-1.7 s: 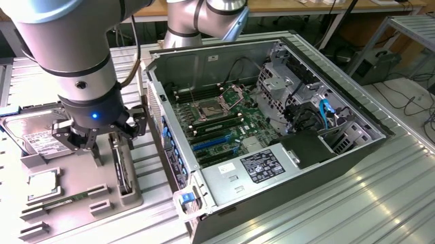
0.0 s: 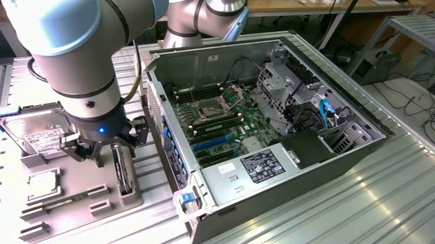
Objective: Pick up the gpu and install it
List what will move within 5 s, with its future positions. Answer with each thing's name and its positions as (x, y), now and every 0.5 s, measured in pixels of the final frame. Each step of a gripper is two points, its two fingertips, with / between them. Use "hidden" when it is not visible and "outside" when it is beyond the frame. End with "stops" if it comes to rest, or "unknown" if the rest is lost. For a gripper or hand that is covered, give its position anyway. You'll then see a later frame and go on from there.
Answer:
gripper: (132, 156)/(103, 164) (133, 158)/(104, 166) (133, 161)/(105, 169) (134, 163)/(106, 171) (132, 162)/(108, 170) (132, 163)/(108, 170) (127, 165)/(114, 169) (125, 166)/(116, 169) (125, 166)/(116, 169) (125, 166)/(116, 169) (124, 163)/(115, 165)

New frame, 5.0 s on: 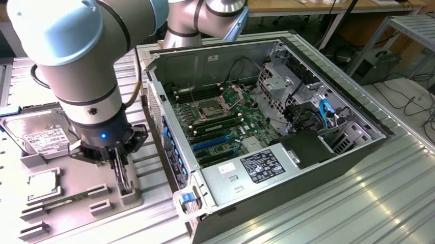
graphics card with black fan: (120, 165) (118, 160) (115, 156) (112, 150) (110, 144) (107, 138) (105, 131) (102, 124) (99, 115) (95, 103) (91, 89)
gripper: (124, 163)/(115, 165) (123, 159)/(113, 161) (121, 154)/(111, 157) (119, 149)/(109, 151) (117, 142)/(107, 145) (115, 135)/(104, 138) (113, 130)/(102, 133) (111, 122)/(99, 125) (109, 115)/(96, 118) (106, 109)/(93, 111) (102, 95)/(88, 97)

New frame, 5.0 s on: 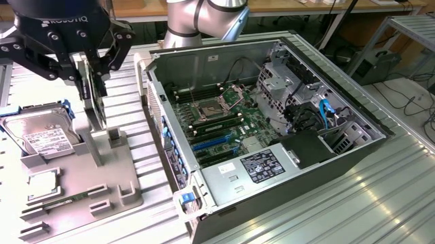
graphics card with black fan: (91, 89) (108, 86) (124, 83) (138, 81) (152, 79) (166, 78) (173, 77) (178, 76) (182, 76) (188, 75) (192, 74)
gripper: (102, 95)/(88, 97) (118, 90)/(105, 93) (138, 87)/(125, 89) (163, 83)/(151, 85) (167, 82)/(155, 84) (171, 81)/(159, 84) (175, 81)/(164, 83) (179, 80)/(168, 82) (183, 79)/(172, 81) (189, 78)/(178, 80) (193, 78)/(182, 80)

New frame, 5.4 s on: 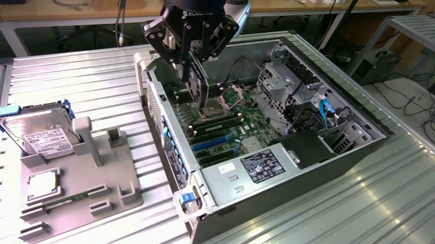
graphics card with black fan: (195, 73) (198, 73) (202, 73) (206, 72) (209, 71) (213, 70) (218, 70) (222, 69) (225, 68) (228, 68) (231, 67)
gripper: (195, 77)/(185, 79) (199, 77)/(189, 79) (203, 76)/(192, 78) (206, 76)/(196, 77) (209, 75)/(200, 77) (213, 74)/(204, 76) (217, 73)/(208, 75) (223, 72)/(214, 74) (227, 72)/(217, 74) (229, 71)/(220, 73) (232, 71)/(223, 73)

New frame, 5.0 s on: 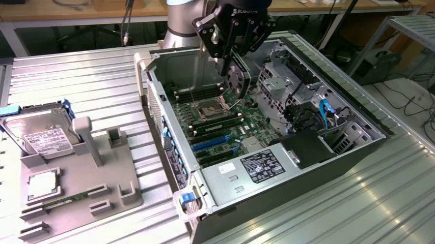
graphics card with black fan: (231, 67) (236, 66) (239, 66) (243, 65) (245, 65) (247, 64) (249, 64) (253, 63) (256, 62) (259, 62) (261, 61)
gripper: (232, 71)/(223, 73) (236, 70)/(227, 72) (239, 70)/(230, 71) (242, 69)/(234, 71) (245, 69)/(236, 70) (247, 68)/(238, 70) (249, 68)/(240, 70) (252, 68)/(243, 69) (255, 67)/(247, 69) (257, 67)/(249, 68) (259, 66)/(251, 68)

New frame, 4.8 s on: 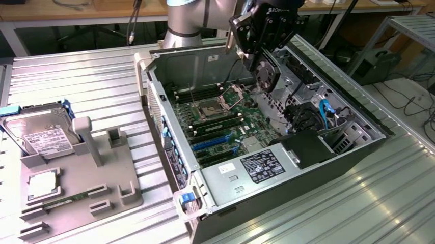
graphics card with black fan: (260, 62) (262, 61) (265, 61) (268, 60) (271, 60) (273, 59) (276, 59) (279, 58) stops
gripper: (259, 67)/(250, 68) (261, 66)/(253, 68) (263, 66)/(255, 67) (266, 65)/(258, 67) (268, 65)/(261, 66) (271, 64)/(263, 66) (274, 64)/(267, 65) (277, 63)/(269, 65) stops

